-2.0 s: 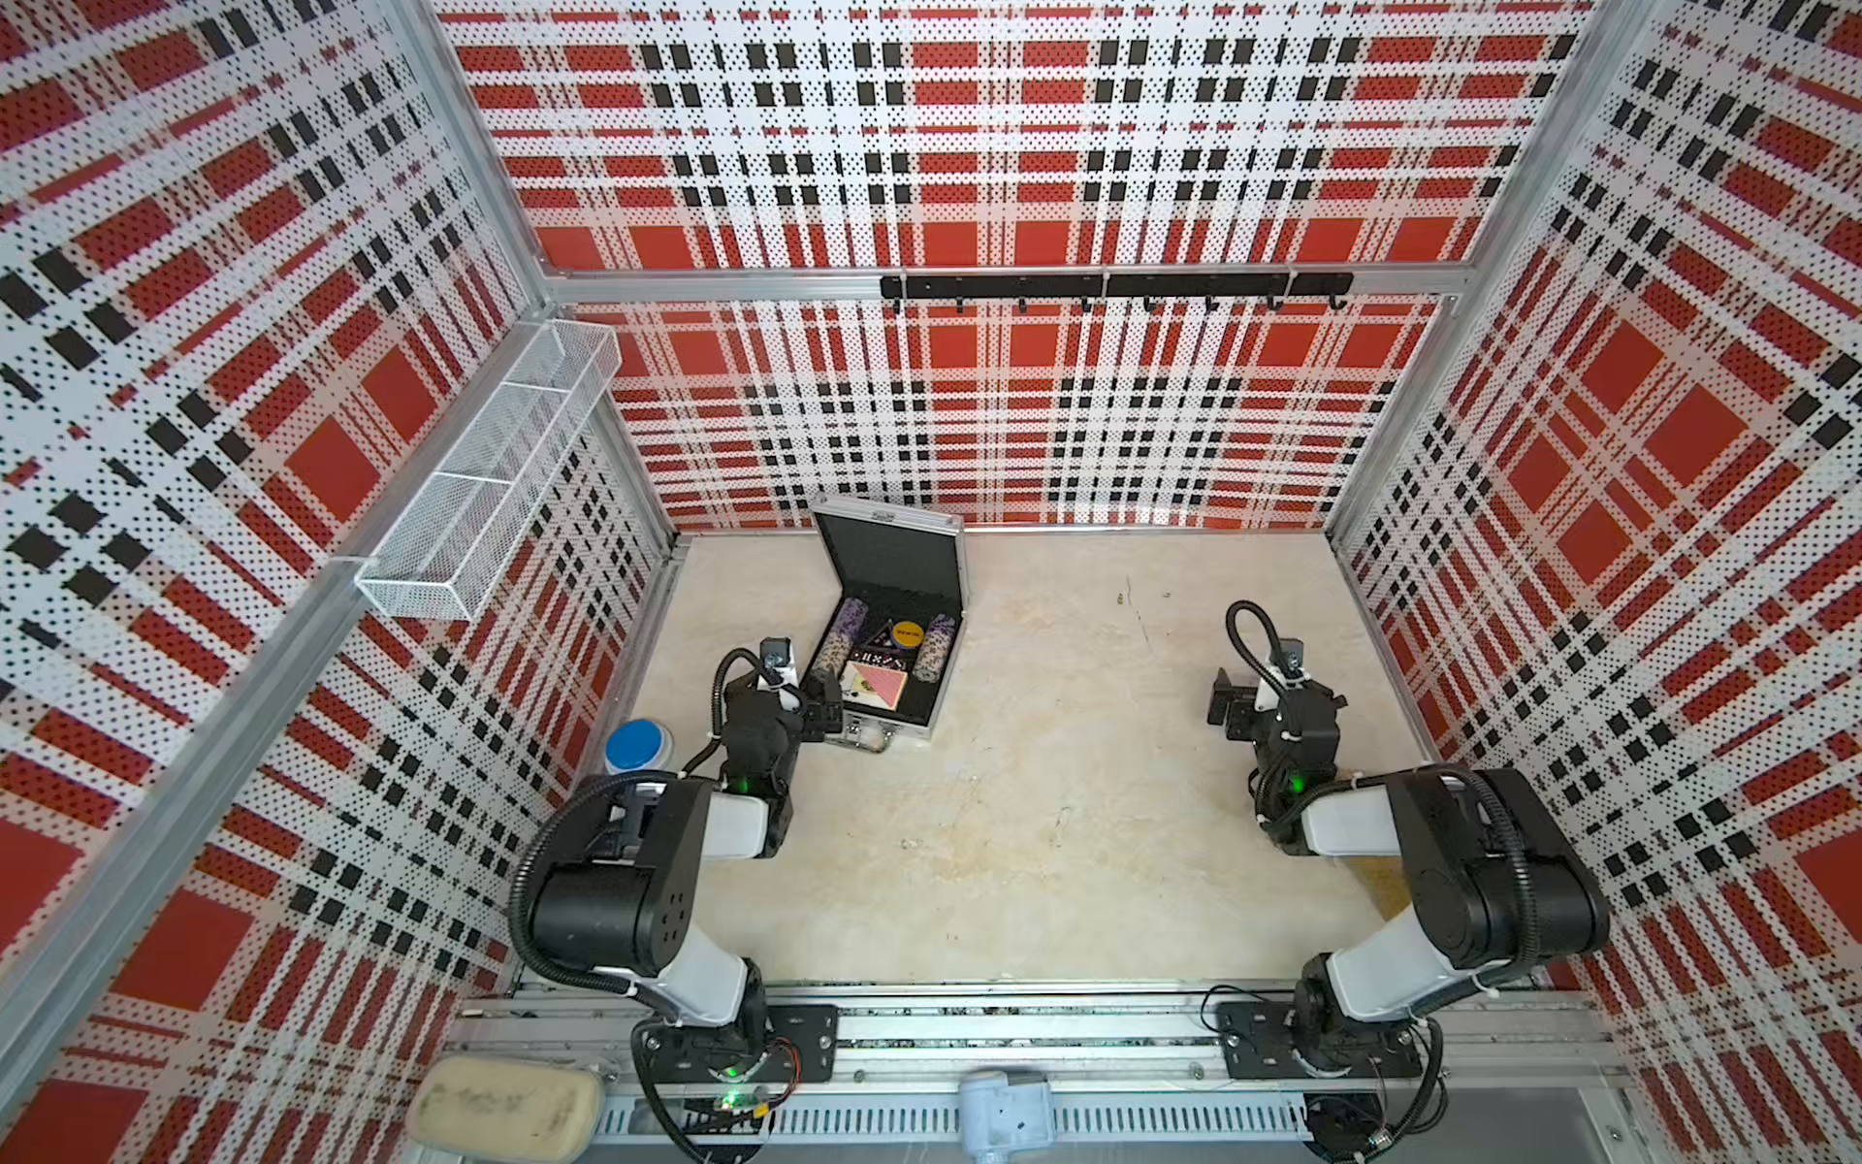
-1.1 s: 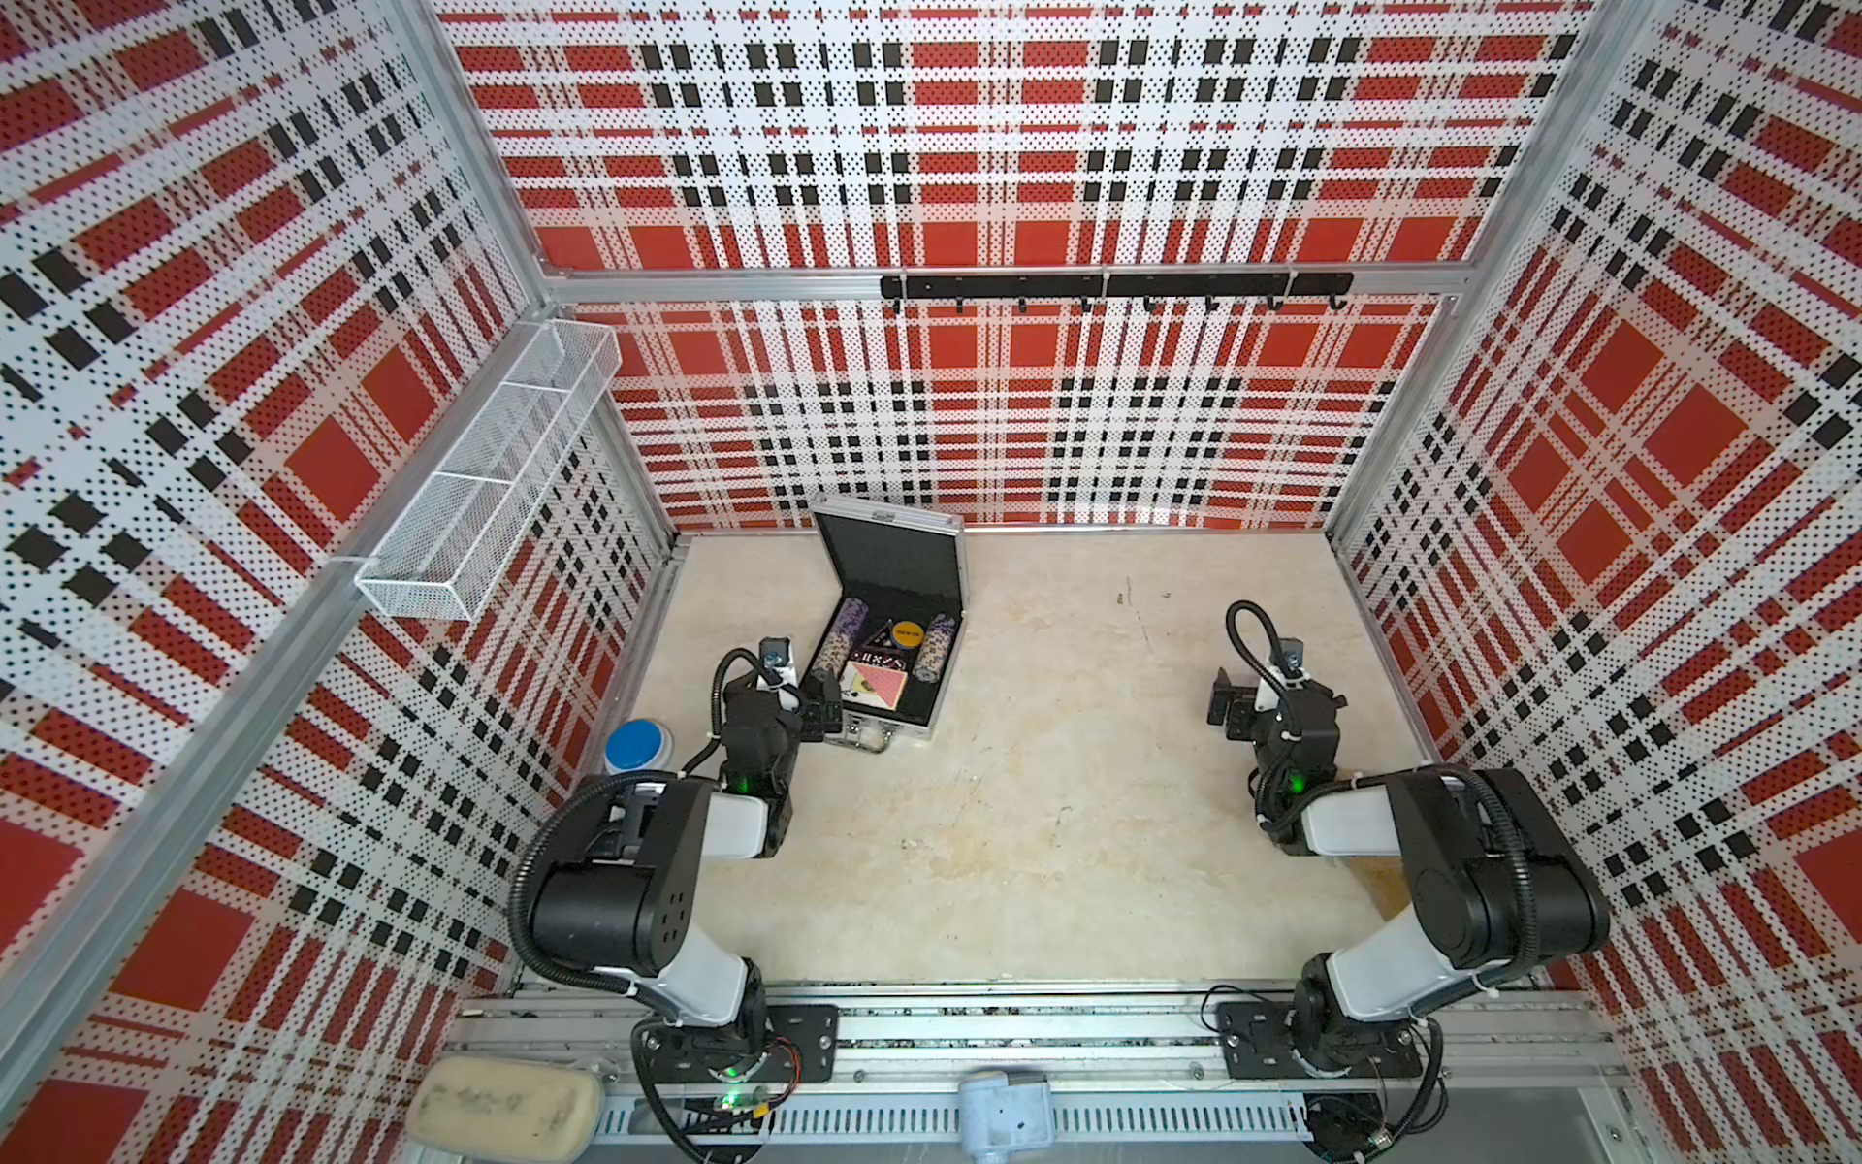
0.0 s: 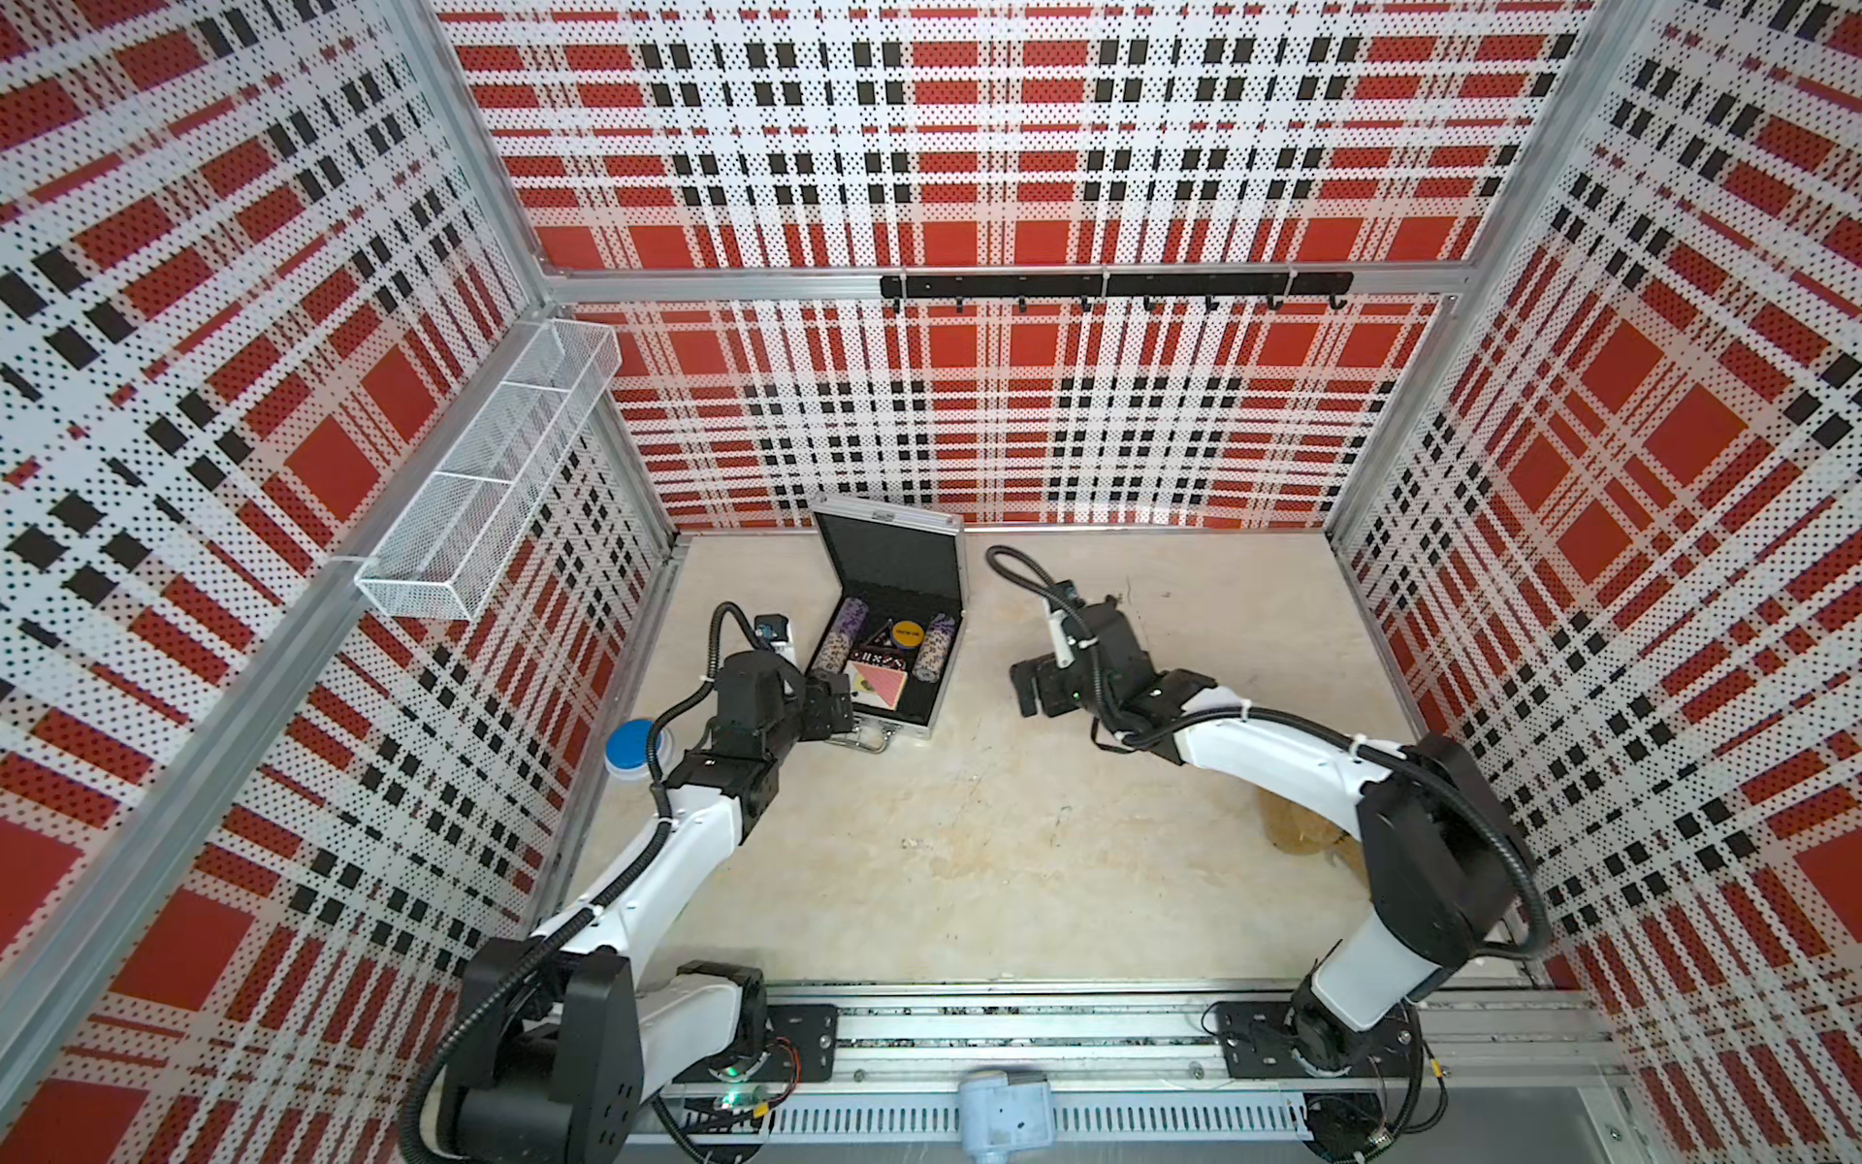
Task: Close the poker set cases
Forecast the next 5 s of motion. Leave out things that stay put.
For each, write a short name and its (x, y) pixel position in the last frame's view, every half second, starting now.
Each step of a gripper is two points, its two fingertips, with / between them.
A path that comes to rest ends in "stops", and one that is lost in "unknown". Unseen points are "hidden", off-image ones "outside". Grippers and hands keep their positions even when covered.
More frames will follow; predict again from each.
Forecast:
silver poker set case: (887, 626) (887, 626) (887, 626) (887, 626) (890, 626) (897, 628) (934, 649) (981, 684) (1012, 707) stops
robot's left gripper: (772, 686)/(845, 680) (779, 713)/(850, 704) (772, 716)/(843, 706) (772, 721)/(843, 710) (772, 726)/(842, 715) (772, 731)/(843, 720) (779, 725)/(850, 715) (800, 728)/(872, 723) (822, 735)/(894, 733) stops
robot's right gripper: (1011, 673)/(1075, 653) (935, 692)/(994, 679) (926, 701)/(982, 691) (936, 698)/(979, 690) (942, 695)/(977, 690) (954, 692)/(979, 688) (1010, 705)/(1029, 703) (1056, 748)/(1074, 746) (1087, 776)/(1106, 774) (1090, 785)/(1127, 781) (1109, 763)/(1160, 762)

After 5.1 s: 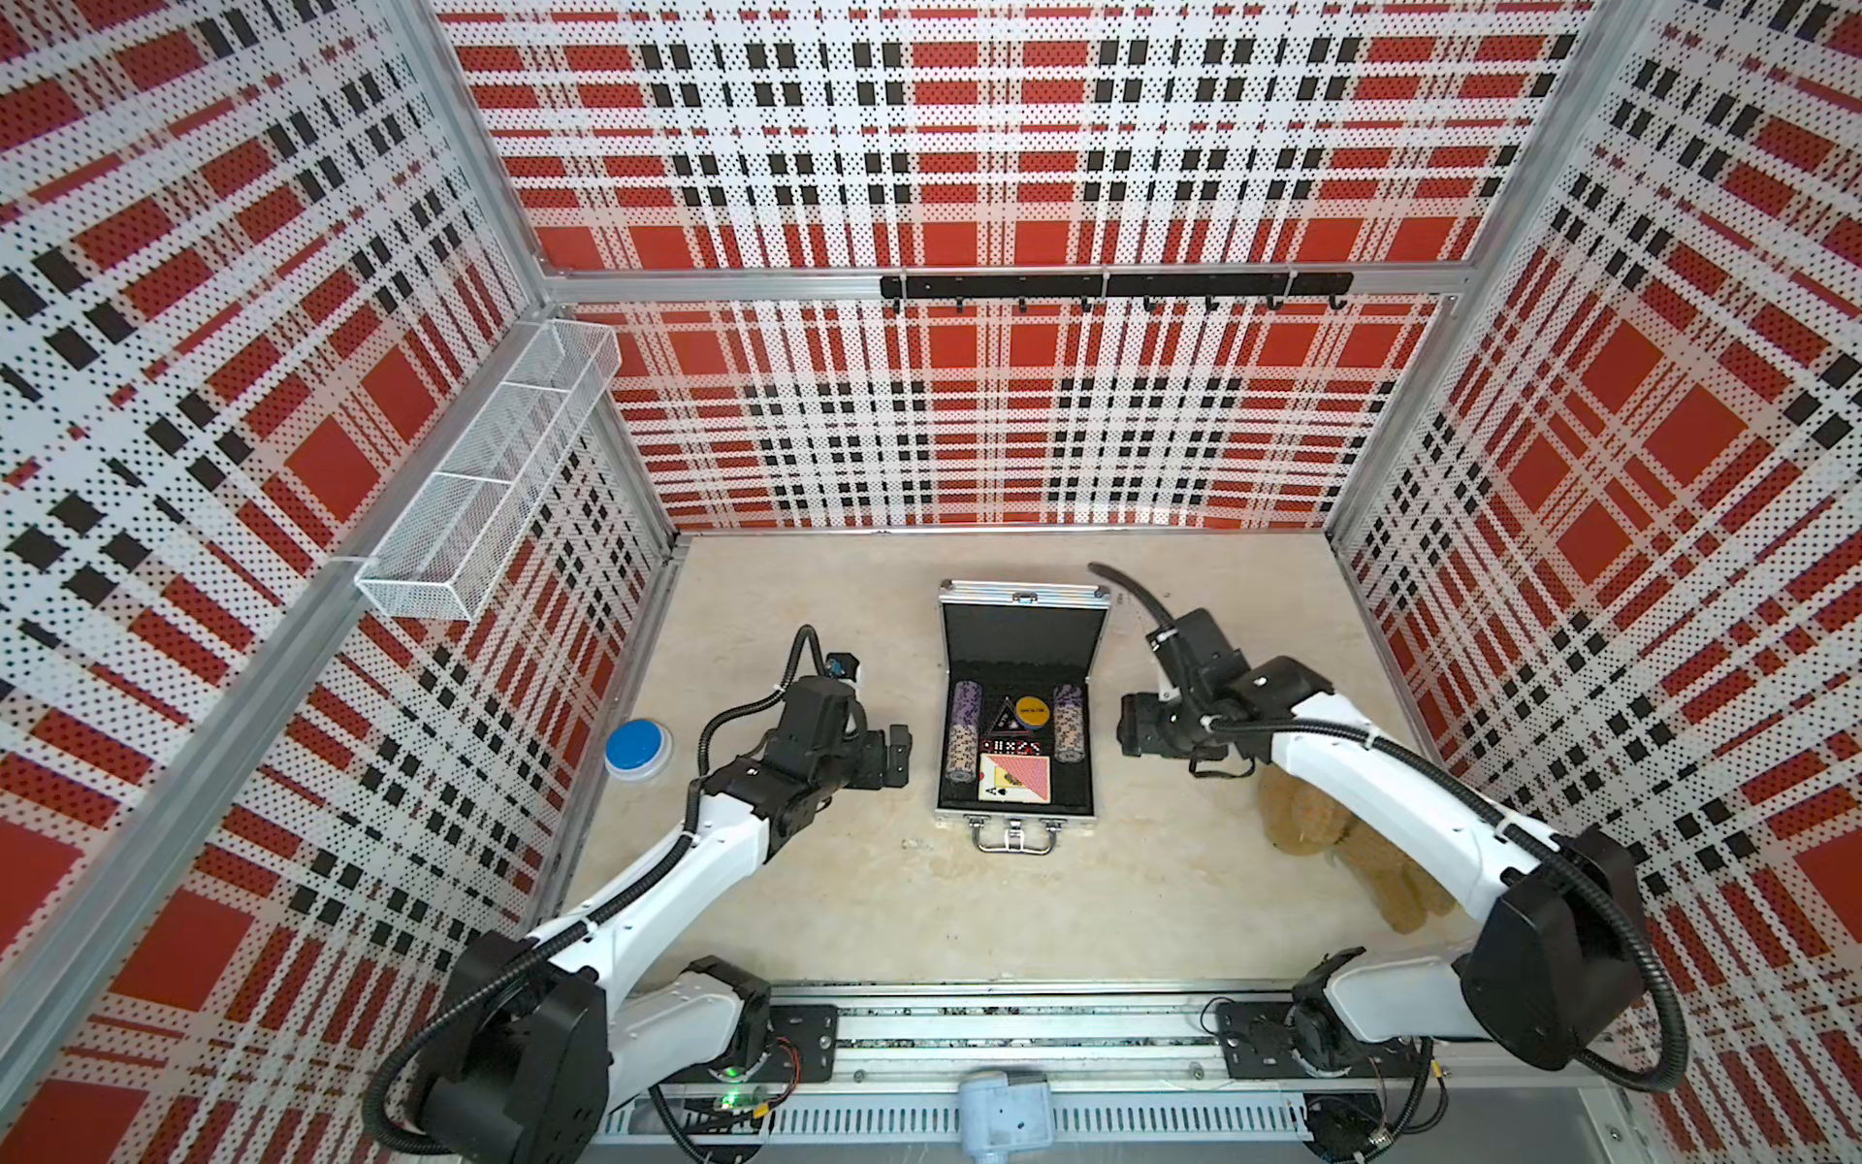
robot's left gripper: (838, 739)/(909, 741) (828, 745)/(892, 735) (833, 746)/(896, 739) (823, 746)/(888, 738) (911, 758)/(975, 766) (942, 788)/(1003, 799) (973, 822)/(1034, 840) (948, 791)/(1012, 805) (919, 667)/(977, 674) (952, 684)/(992, 698) (948, 682)/(988, 697)
robot's right gripper: (1119, 734)/(1169, 737) (1102, 573)/(1144, 582) (1065, 569)/(1085, 575) (1094, 653)/(1116, 661) (1079, 702)/(1116, 713) (1052, 686)/(1085, 694) (1023, 667)/(1054, 672) (1055, 670)/(1092, 677) (1062, 761)/(1101, 774) (1060, 806)/(1095, 826) (1061, 817)/(1091, 840)

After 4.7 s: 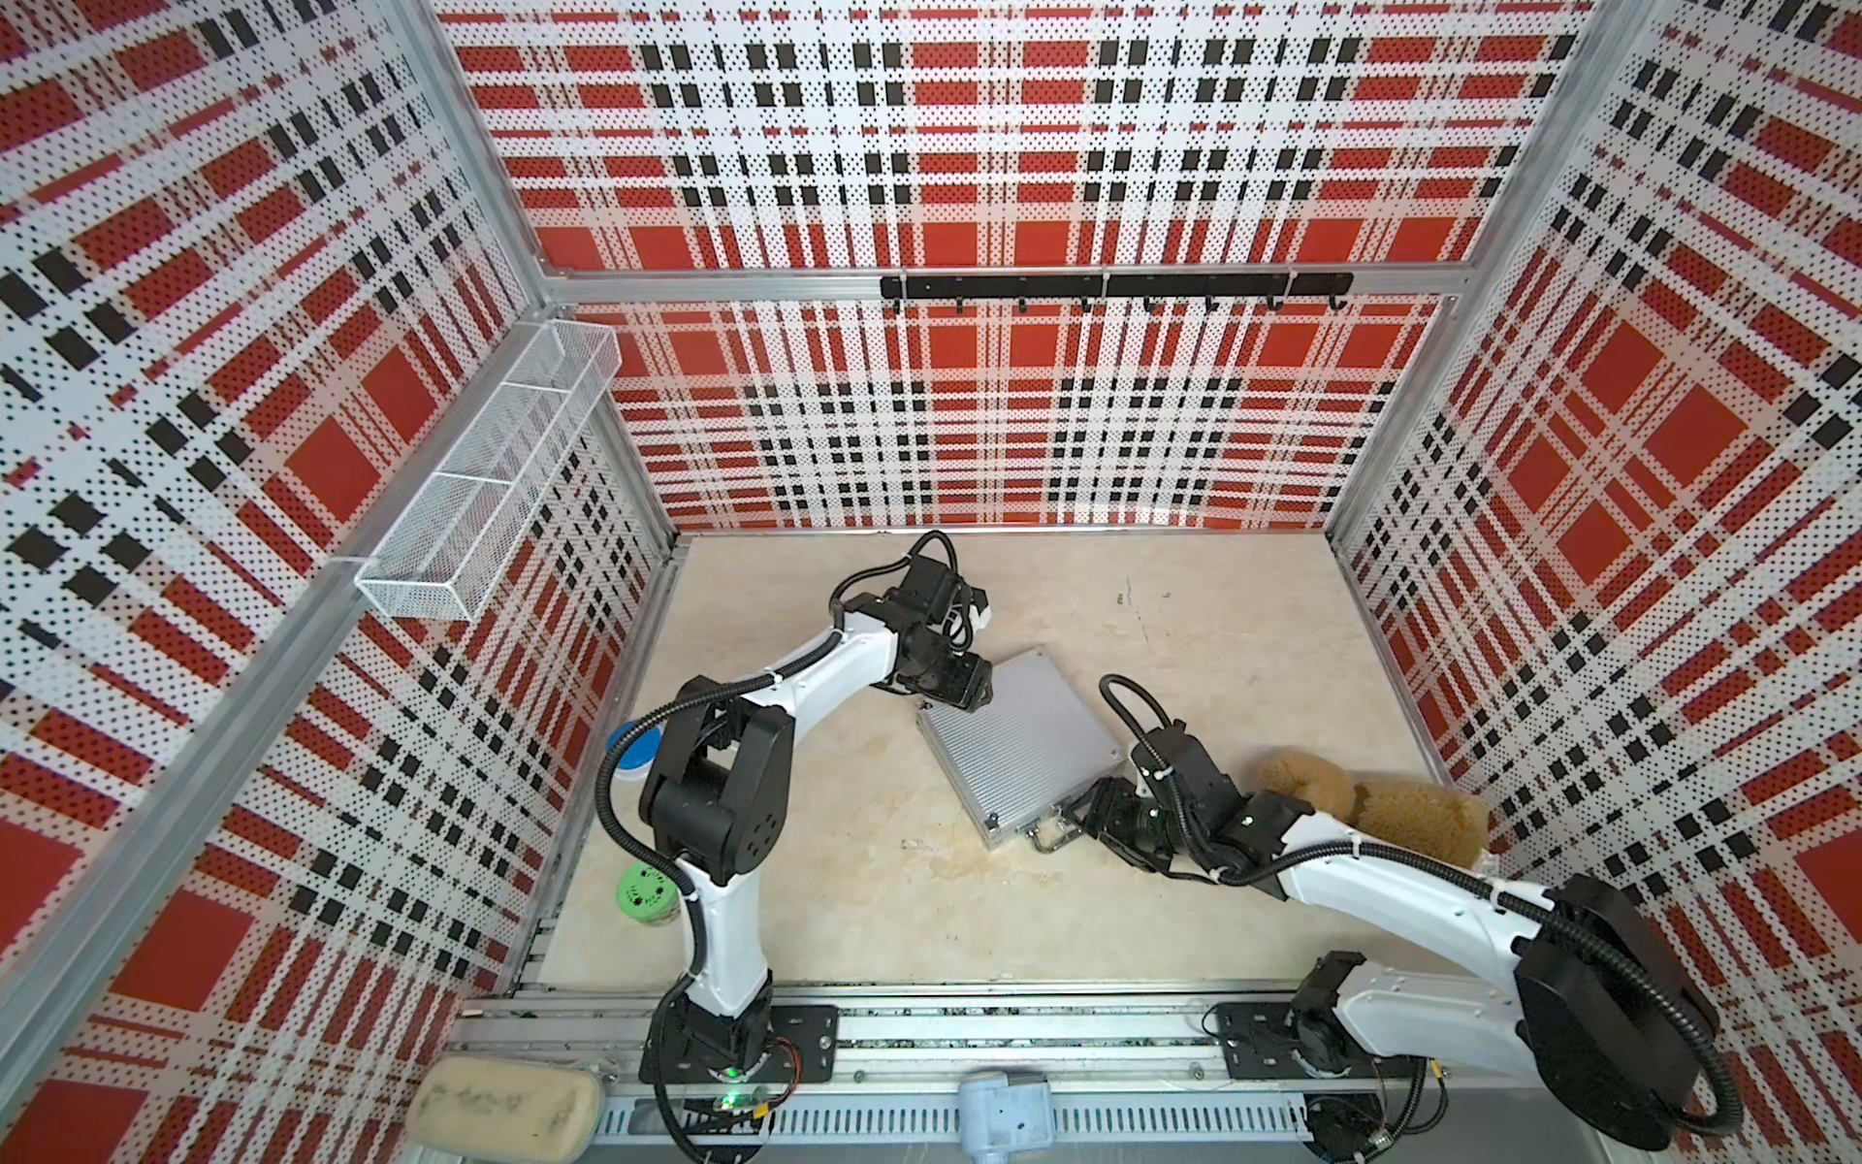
robot's right gripper: (1065, 815)/(1097, 836) (1057, 816)/(1086, 839) (1056, 819)/(1083, 841) (1050, 819)/(1075, 840) (1052, 816)/(1076, 838) (1050, 810)/(1073, 831) (1030, 767)/(1051, 788) (1042, 766)/(1058, 781) (1056, 797)/(1066, 806) (1064, 810)/(1070, 816) (1064, 819)/(1069, 823)

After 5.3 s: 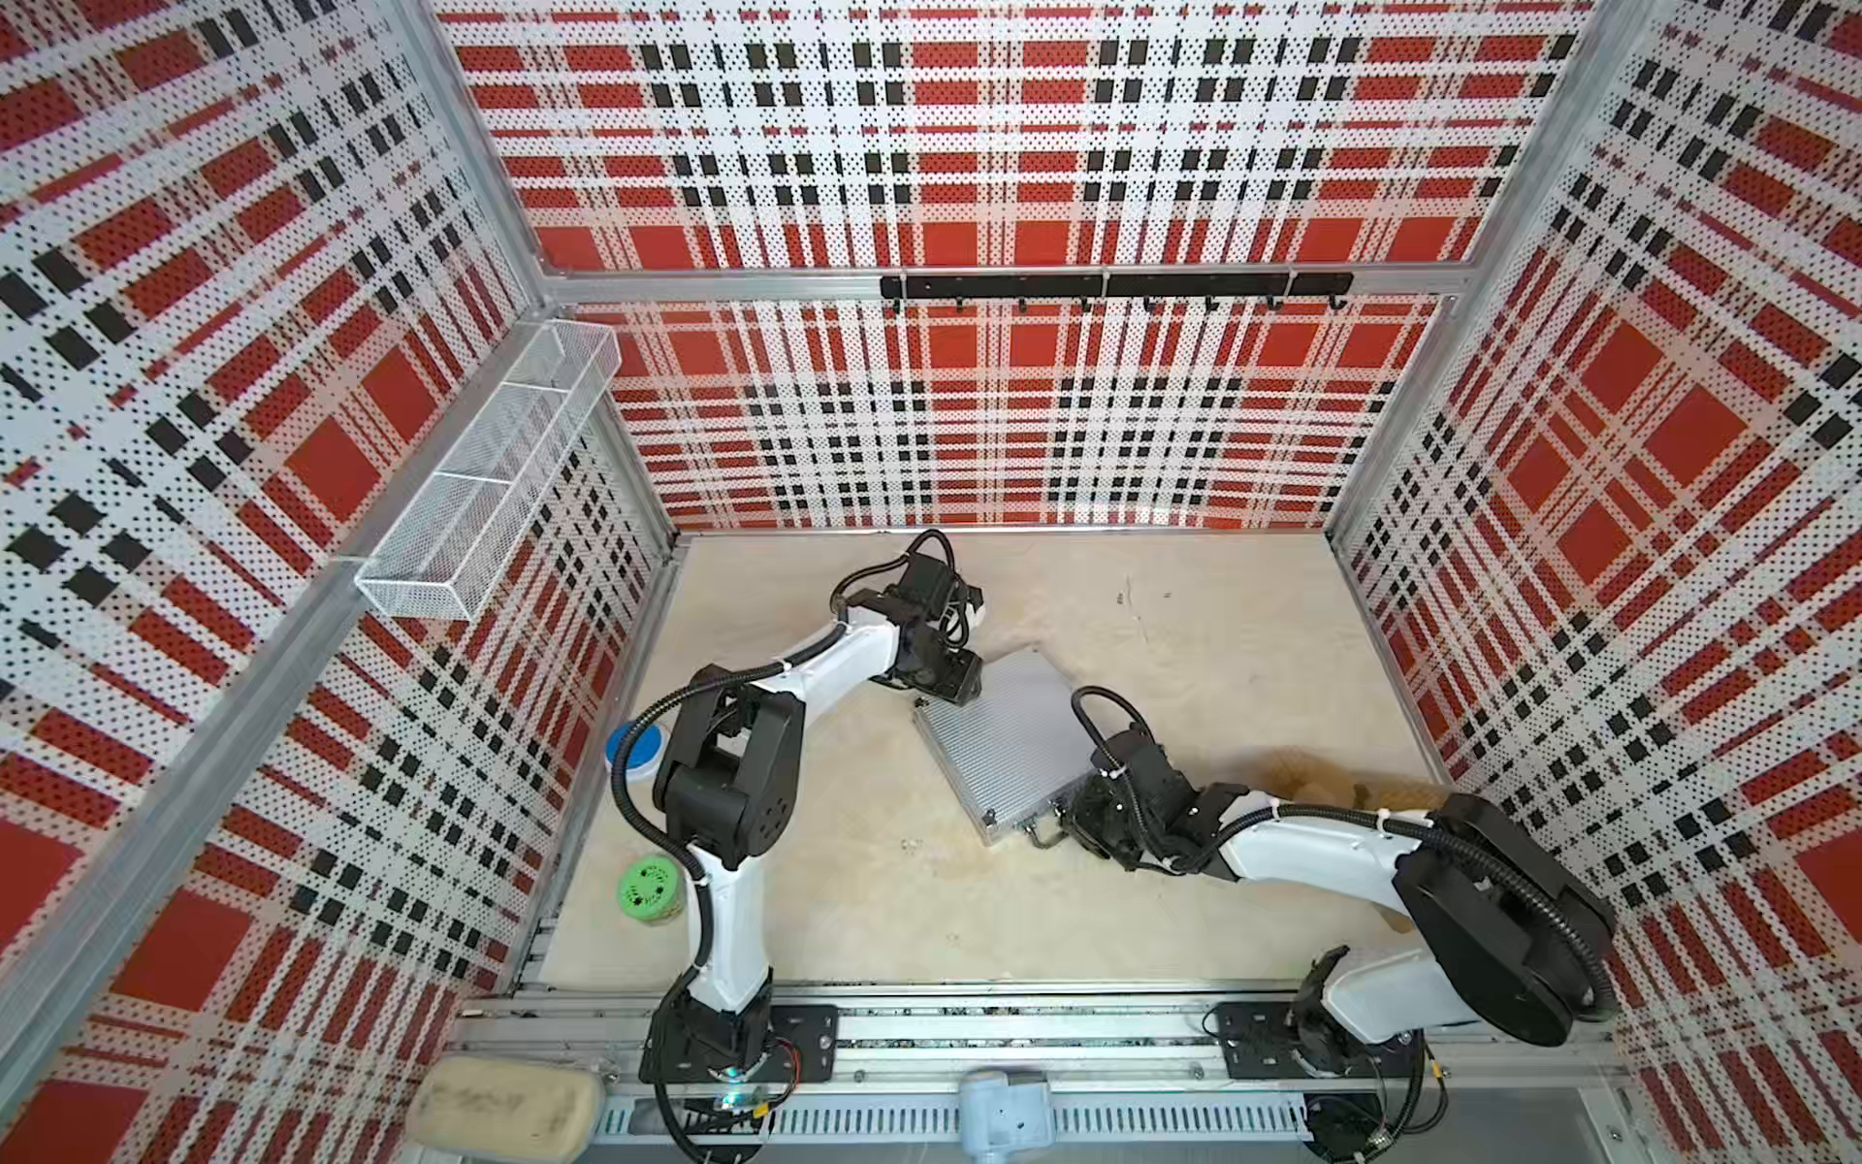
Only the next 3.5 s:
robot's left gripper: (950, 683)/(980, 694) (948, 682)/(977, 693) (949, 683)/(977, 693) (940, 686)/(981, 700) (888, 645)/(948, 657) (783, 688)/(853, 691) (751, 702)/(824, 705) (763, 683)/(834, 686)
robot's right gripper: (1062, 821)/(1066, 825) (1060, 818)/(1064, 821) (1057, 807)/(1060, 810) (1065, 806)/(1077, 817) (1088, 729)/(1139, 751) (1153, 660)/(1222, 662) (1200, 689)/(1269, 687) (1201, 688)/(1270, 684)

